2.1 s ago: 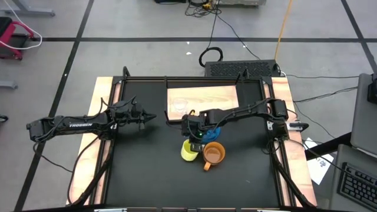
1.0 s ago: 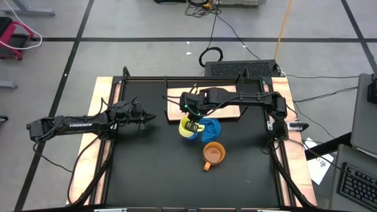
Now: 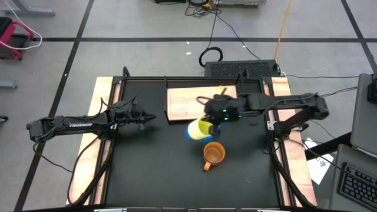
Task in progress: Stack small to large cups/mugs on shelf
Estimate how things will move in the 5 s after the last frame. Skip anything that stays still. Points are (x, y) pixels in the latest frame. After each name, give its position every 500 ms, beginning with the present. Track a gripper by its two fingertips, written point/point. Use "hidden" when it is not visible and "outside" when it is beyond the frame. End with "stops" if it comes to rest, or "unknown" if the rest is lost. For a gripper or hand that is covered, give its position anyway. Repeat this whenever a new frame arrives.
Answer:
yellow mug: (199, 129) (208, 126) (212, 119) (211, 109) (210, 100) (208, 98) (206, 99) (206, 100) stops
right gripper: (201, 121)/(201, 118) (211, 118)/(211, 116) (214, 113)/(214, 111) (212, 106)/(213, 103) (211, 99)/(212, 96) (209, 97)/(211, 95) (208, 98)/(209, 96) stops

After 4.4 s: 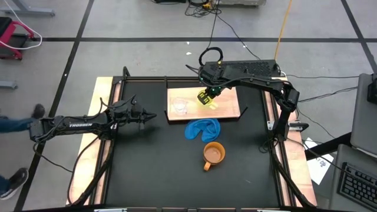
right gripper: (207, 99)/(209, 97) (206, 101)/(208, 98) (205, 102)/(208, 100) (205, 103)/(208, 100) (204, 102)/(209, 97) (205, 100)/(211, 94) (218, 100)/(220, 97) (225, 109)/(225, 108) (226, 122)/(226, 121) (232, 122)/(232, 121) (235, 122)/(235, 121)

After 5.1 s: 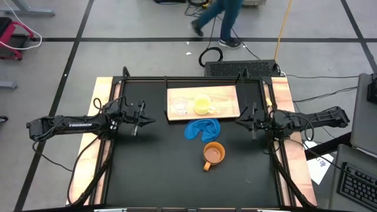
left gripper: (156, 121)/(156, 120) (156, 121)/(156, 119) (156, 120)/(156, 119) (157, 120)/(157, 118) (158, 124)/(158, 122) (166, 135)/(168, 127) (183, 143)/(186, 133) (201, 150)/(204, 140) (204, 151)/(208, 141) (208, 151)/(211, 142) (209, 152)/(211, 143)

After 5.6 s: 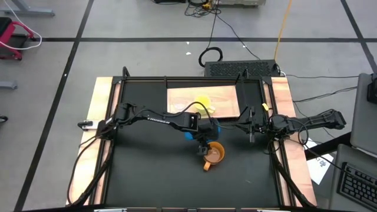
orange mug: (213, 154) (209, 155) (210, 155) (216, 144) (217, 135) (220, 130) (224, 110) (227, 100) (229, 94) (225, 99) (218, 117)
left gripper: (209, 153)/(211, 145) (209, 150)/(210, 147) (210, 150)/(211, 147) (214, 139)/(214, 136) (214, 131)/(215, 128) (217, 125)/(217, 122) (223, 100)/(223, 97) (226, 89)/(226, 86) (229, 84)/(228, 81) (225, 89)/(225, 86) (220, 109)/(220, 106)
right gripper: (233, 124)/(233, 123) (233, 124)/(233, 123) (233, 124)/(233, 123) (233, 125)/(233, 124) (233, 127)/(233, 125) (236, 130)/(236, 128) (237, 132)/(237, 131) stops

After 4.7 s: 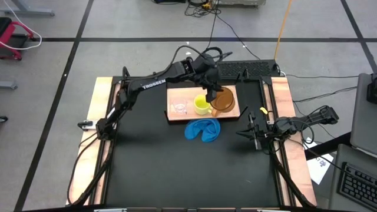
orange mug: (223, 101) (215, 126) (212, 143) (210, 149) stops
left gripper: (223, 91)/(223, 88) (218, 118)/(218, 115) (215, 136)/(215, 133) (213, 143)/(213, 140) (213, 146)/(214, 142) (213, 148)/(215, 139) (212, 146)/(215, 136) (211, 143)/(214, 134) (207, 139)/(210, 130) (191, 127)/(193, 122) (176, 118)/(177, 117)

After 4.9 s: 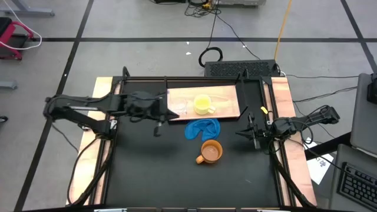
left gripper: (178, 117)/(179, 115) (167, 123)/(167, 121) (162, 122)/(162, 121) (160, 120)/(160, 119) (156, 118)/(156, 117) (151, 116)/(151, 115) (149, 118)/(149, 117) (149, 123)/(149, 122) (150, 126)/(150, 125) stops
right gripper: (235, 133)/(235, 132) (236, 133)/(236, 131) (235, 132)/(235, 131) (235, 132)/(235, 131) (235, 132)/(235, 131) (235, 132)/(235, 130) (236, 131)/(236, 130) (238, 134)/(238, 133) (235, 135)/(235, 134) (226, 136)/(226, 131) (221, 140)/(220, 132)

